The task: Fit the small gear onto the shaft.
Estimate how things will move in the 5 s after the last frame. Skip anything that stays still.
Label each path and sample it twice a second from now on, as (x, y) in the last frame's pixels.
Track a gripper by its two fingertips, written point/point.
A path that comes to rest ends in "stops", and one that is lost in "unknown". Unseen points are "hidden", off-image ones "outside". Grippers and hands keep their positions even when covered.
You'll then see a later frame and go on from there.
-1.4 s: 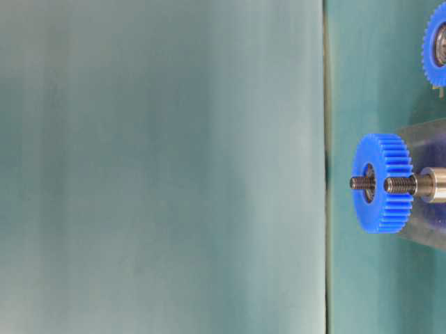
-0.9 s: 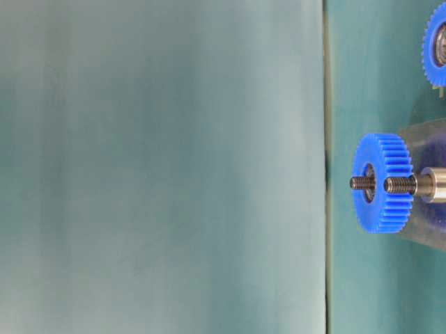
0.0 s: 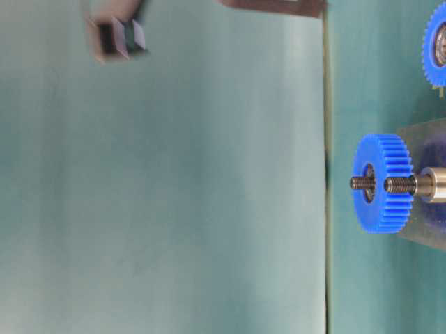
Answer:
small blue gear: (444, 44) (444, 44) (444, 44) (444, 44) (400, 68) (354, 159) (378, 177) (388, 184) (392, 184) (402, 185) (403, 186)
robot's right gripper: (323, 17)/(321, 17) (416, 50)/(391, 42) (443, 51)/(412, 43) outside/(429, 45) (409, 65)/(400, 58) (338, 160)/(334, 148) (372, 190)/(365, 176) (373, 191)/(366, 178) (376, 193)/(365, 174) (336, 204)/(331, 193) (365, 208)/(365, 208)

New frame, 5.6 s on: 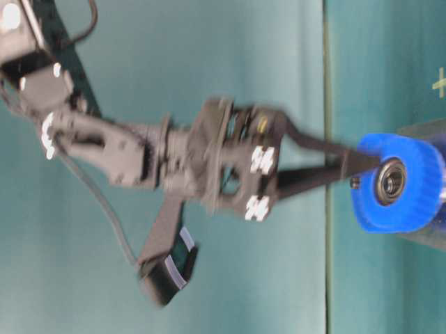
robot's right gripper: (371, 168)/(371, 168) (360, 168)/(360, 168) (363, 213)/(363, 213) (378, 162)/(378, 162) (345, 145)/(345, 145) (371, 206)/(371, 206) (388, 148)/(388, 148) (337, 198)/(337, 198) (377, 171)/(377, 171) (384, 75)/(384, 75) (375, 184)/(375, 184)

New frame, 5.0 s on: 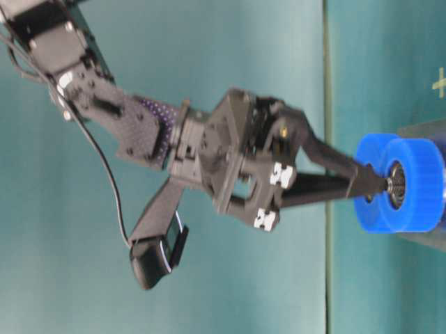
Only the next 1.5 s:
robot's right gripper: (375, 185)/(375, 185) (395, 138)/(395, 138) (347, 122)/(347, 122) (328, 122)/(328, 122)

